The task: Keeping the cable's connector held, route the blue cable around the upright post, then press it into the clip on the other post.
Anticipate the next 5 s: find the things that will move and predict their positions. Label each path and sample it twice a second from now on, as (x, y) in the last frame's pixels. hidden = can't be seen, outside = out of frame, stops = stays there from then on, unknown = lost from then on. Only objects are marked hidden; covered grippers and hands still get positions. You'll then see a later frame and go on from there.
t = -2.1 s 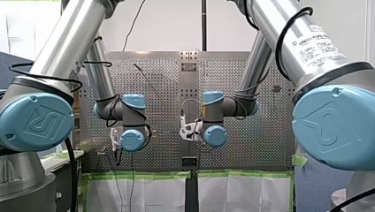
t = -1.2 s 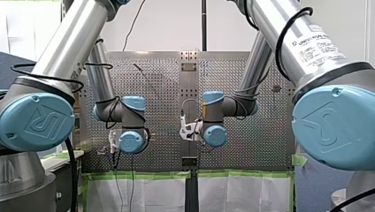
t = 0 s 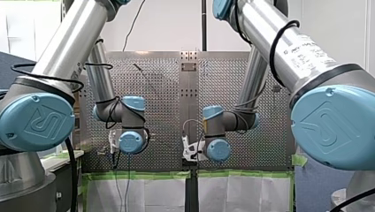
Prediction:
blue cable: (130, 169) (129, 165) (127, 157) (125, 145) (125, 133) (125, 124) (122, 116) (114, 114) (111, 121) (107, 128) (106, 134)
robot's left gripper: (146, 133) (144, 131) (139, 122) (136, 107) (135, 83) (131, 59) (130, 46) (126, 39) (120, 50) (121, 61) (125, 75)
robot's right gripper: (205, 147) (205, 142) (197, 121) (190, 91) (187, 64) (183, 55) (180, 44) (179, 39) (179, 44) (179, 60) (180, 72)

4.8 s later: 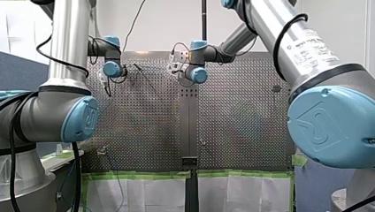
blue cable: (105, 132) (107, 135) (110, 138) (124, 141) (141, 143) (139, 145) (137, 145) (139, 142) (141, 141) (144, 140) (144, 136)
robot's left gripper: (125, 70) (128, 79) (131, 81) (135, 88) stops
robot's right gripper: (180, 67) (179, 82) (177, 96) (179, 105) (180, 121) (183, 140) (187, 154) (193, 173) (202, 185) (211, 190) (218, 175)

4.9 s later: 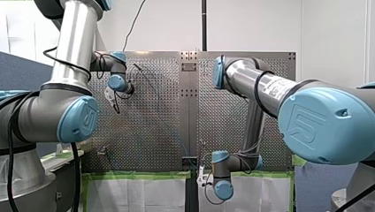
robot's left gripper: (132, 88) (131, 88) (130, 89) (127, 91) (129, 91) (130, 88) (129, 92) (128, 93) (127, 94) (126, 95) (125, 97)
robot's right gripper: (218, 178) (221, 163) (224, 155) (232, 160) (229, 158) stops

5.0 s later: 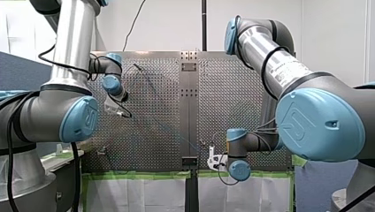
blue cable: (142, 131) (142, 130) (141, 129) (141, 127) (140, 125) (139, 124) stops
robot's left gripper: (125, 97) (124, 94) (125, 89) (125, 82) (127, 69) (123, 61) (123, 53) (130, 46) (132, 53) stops

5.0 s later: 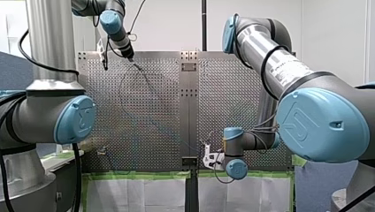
robot's left gripper: (132, 55) (131, 56) (127, 57) (127, 57) (137, 59) (154, 60) (156, 68) (160, 73) (158, 81) (153, 84) (152, 93)

